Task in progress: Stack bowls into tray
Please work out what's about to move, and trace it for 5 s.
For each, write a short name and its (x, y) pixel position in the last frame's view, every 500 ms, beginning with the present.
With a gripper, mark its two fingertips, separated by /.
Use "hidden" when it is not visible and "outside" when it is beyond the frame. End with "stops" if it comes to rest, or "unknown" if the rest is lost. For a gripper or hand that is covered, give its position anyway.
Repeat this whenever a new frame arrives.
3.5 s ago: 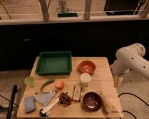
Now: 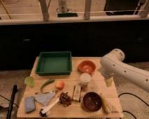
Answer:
dark purple bowl: (92, 102) (92, 102) (92, 102) (92, 102) (92, 102) (92, 102) (93, 100) (93, 95) (92, 92) (92, 89) (91, 86)
white paper cup: (85, 80) (85, 80) (85, 80) (85, 80) (85, 80) (85, 80) (85, 80) (85, 80) (84, 79) (83, 79) (82, 78)
robot's right gripper: (109, 87)/(99, 73) (111, 93)/(98, 80) (112, 99)/(98, 87) (113, 105)/(98, 93) (114, 109)/(98, 97) (111, 110)/(95, 100) (105, 107)/(98, 103) (103, 104)/(102, 103) (107, 98)/(106, 98) (112, 92)/(111, 91) (107, 90)/(106, 89)

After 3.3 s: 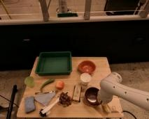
dark purple bowl: (94, 97) (93, 93) (92, 90) (91, 87) (90, 84) (89, 81) (89, 78) (89, 77) (92, 74) (92, 71) (92, 68)
white paper cup: (85, 80) (84, 79) (83, 79) (82, 78) (81, 78) (80, 77) (79, 77) (79, 77) (80, 79) stops
robot's right gripper: (102, 105)/(101, 104) (105, 101)/(104, 101) (110, 94)/(109, 93) (110, 91)/(109, 90) (106, 88)/(105, 87) (101, 85)/(100, 85) (97, 84)/(96, 83) (97, 83)/(96, 82) (102, 79)/(101, 79) (101, 76)/(100, 75) (100, 74)/(99, 73)

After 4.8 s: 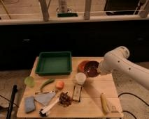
dark purple bowl: (92, 69) (91, 68) (90, 66) (89, 65) (89, 64) (89, 63) (88, 65) (90, 68) (88, 68) stops
robot's right gripper: (100, 74)/(100, 74) (99, 73)/(98, 72) (98, 71)/(97, 71) (97, 69)/(96, 69) (97, 68)/(96, 68) (99, 69)/(94, 66) (102, 71)/(90, 64) (101, 71)/(88, 64) (101, 71)/(89, 63) (102, 71)/(89, 63) (102, 71)/(89, 63)

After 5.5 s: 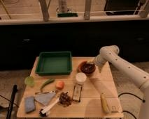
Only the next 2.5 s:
dark purple bowl: (88, 68) (88, 68) (88, 66) (89, 65) (88, 65) (87, 66)
robot's right gripper: (99, 73)/(88, 65) (97, 73)/(88, 66) (95, 71)/(93, 69) (96, 71)/(95, 70) (95, 71)/(94, 71) (94, 72)/(93, 71)

